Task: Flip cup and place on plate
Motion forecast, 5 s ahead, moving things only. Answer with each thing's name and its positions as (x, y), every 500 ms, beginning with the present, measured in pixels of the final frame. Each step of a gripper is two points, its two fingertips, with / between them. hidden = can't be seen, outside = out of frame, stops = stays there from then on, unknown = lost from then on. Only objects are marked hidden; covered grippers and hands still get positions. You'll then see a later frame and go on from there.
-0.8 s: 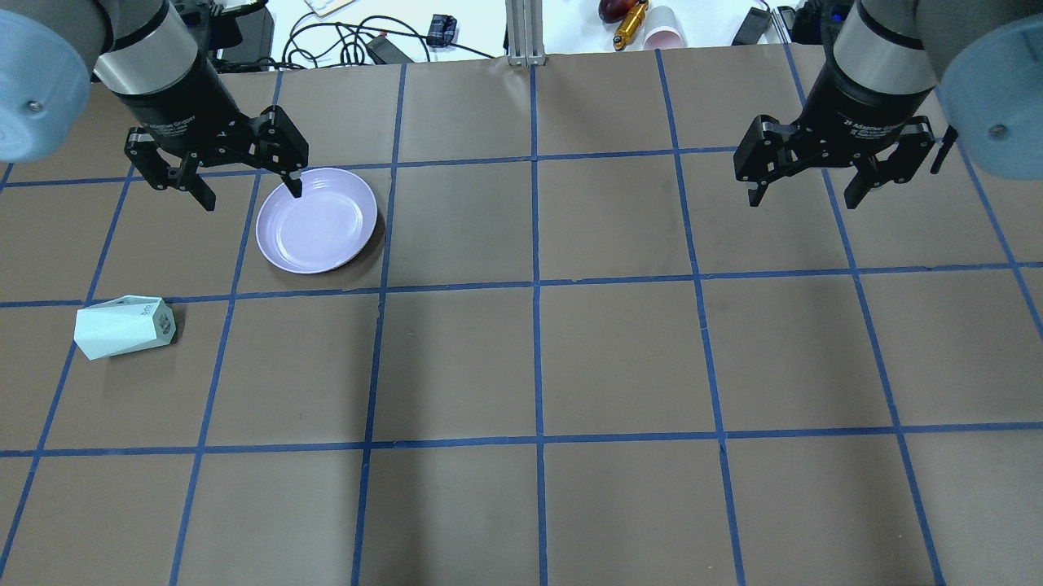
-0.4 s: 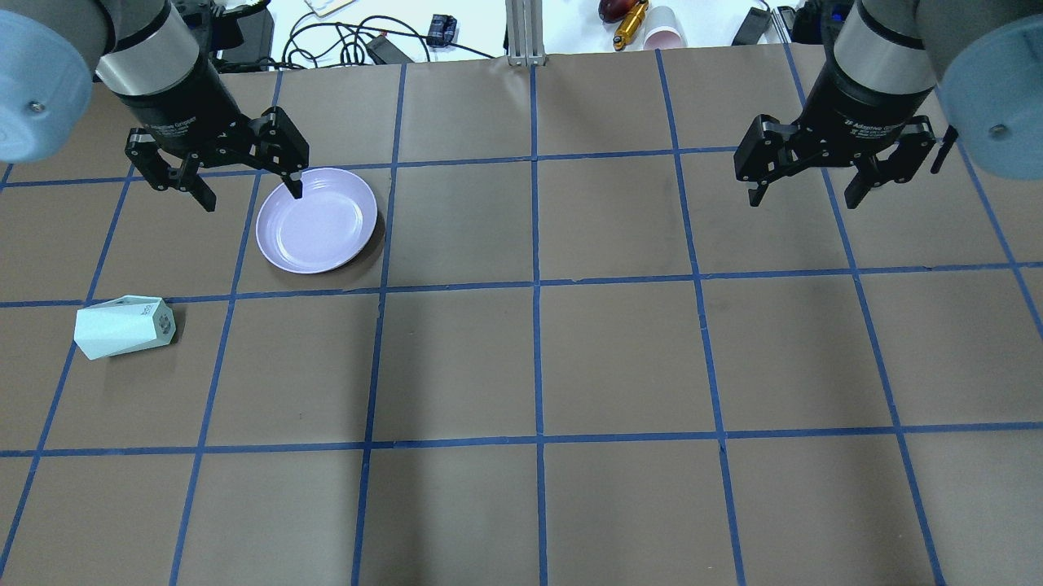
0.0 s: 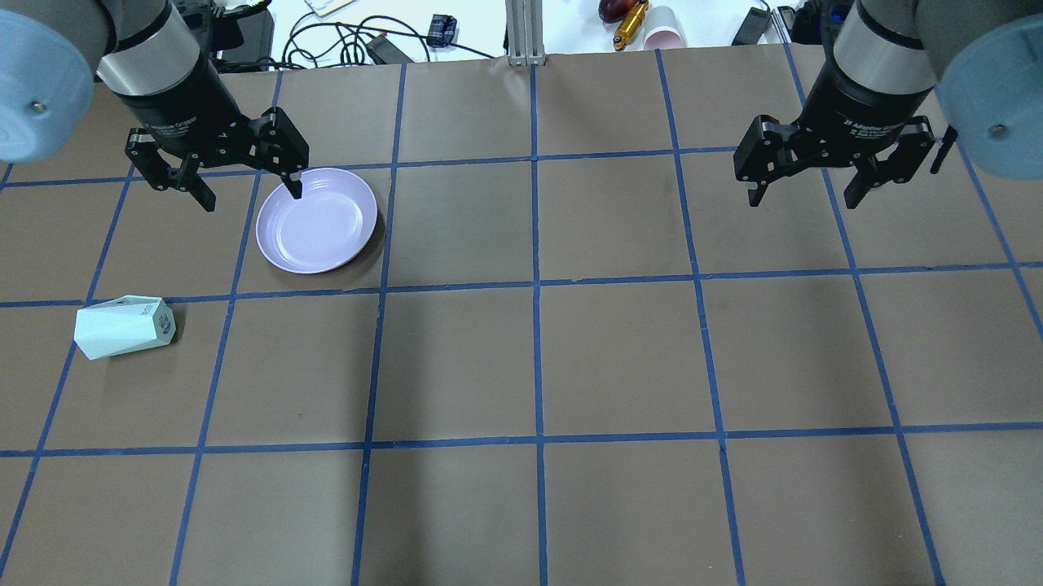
robot's left gripper: (217, 205)/(296, 193) (218, 203)/(298, 191) (219, 208)/(299, 196) (199, 210)/(278, 196) (113, 217)/(189, 202) (17, 247)/(89, 232) outside/(39, 264) outside/(38, 285) (41, 293)/(73, 293) (76, 310)/(103, 307) (96, 312)/(120, 306)

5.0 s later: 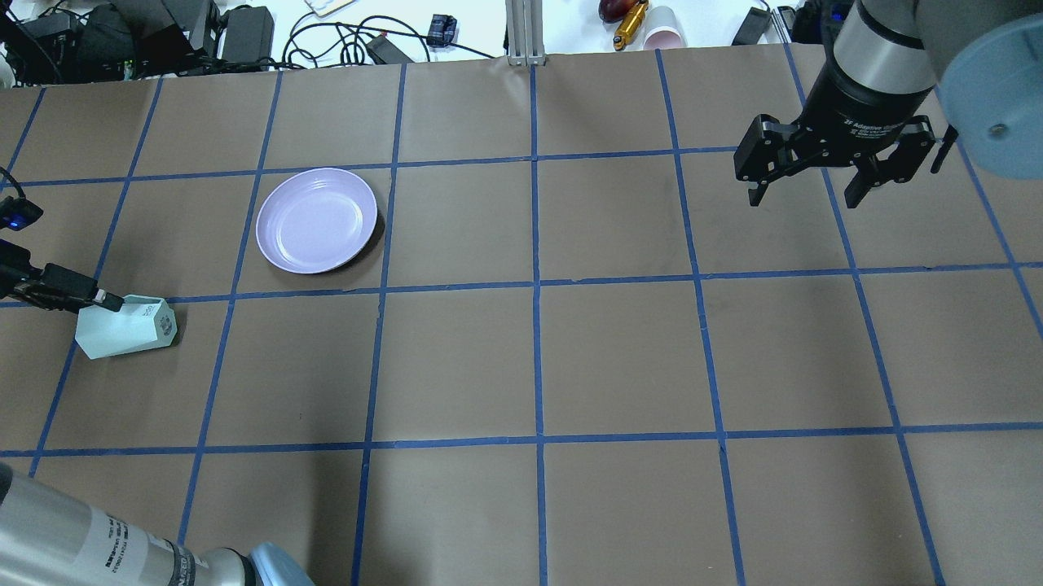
mint green faceted cup: (125, 327) (125, 324) (111, 309) (99, 284) (134, 224) (219, 176) (274, 183) (294, 197) (299, 205) stops
robot's left gripper: (97, 313)/(121, 306) (114, 320)/(127, 314) (98, 299)/(104, 296) (96, 267)/(97, 266) (136, 195)/(138, 194) (240, 155)/(242, 155) (302, 175)/(304, 176) (312, 188)/(313, 189) (307, 188)/(320, 195) (269, 166)/(318, 181) (226, 149)/(291, 151)

